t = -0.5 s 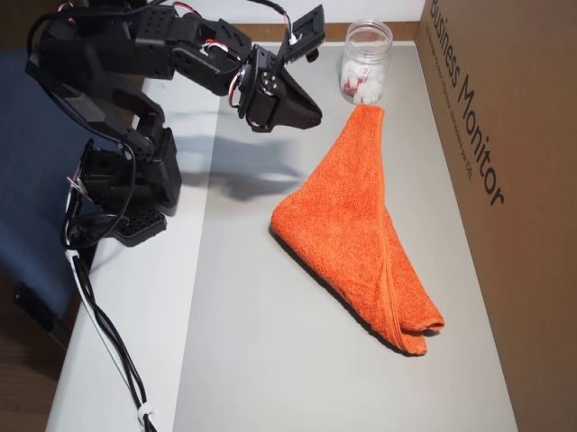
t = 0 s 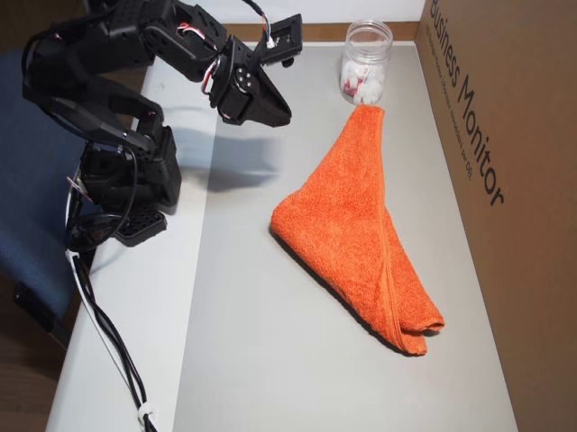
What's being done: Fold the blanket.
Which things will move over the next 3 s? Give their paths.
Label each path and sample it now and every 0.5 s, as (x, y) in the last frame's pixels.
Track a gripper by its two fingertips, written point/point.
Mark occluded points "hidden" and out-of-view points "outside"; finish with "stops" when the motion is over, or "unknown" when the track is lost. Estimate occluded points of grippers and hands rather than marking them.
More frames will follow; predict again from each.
black robot gripper: (288, 121)/(291, 116) (276, 137)/(279, 132) (266, 153)/(268, 147) (265, 166)/(267, 160) (262, 177)/(265, 171) (247, 189)/(250, 183) (233, 200)/(235, 194)

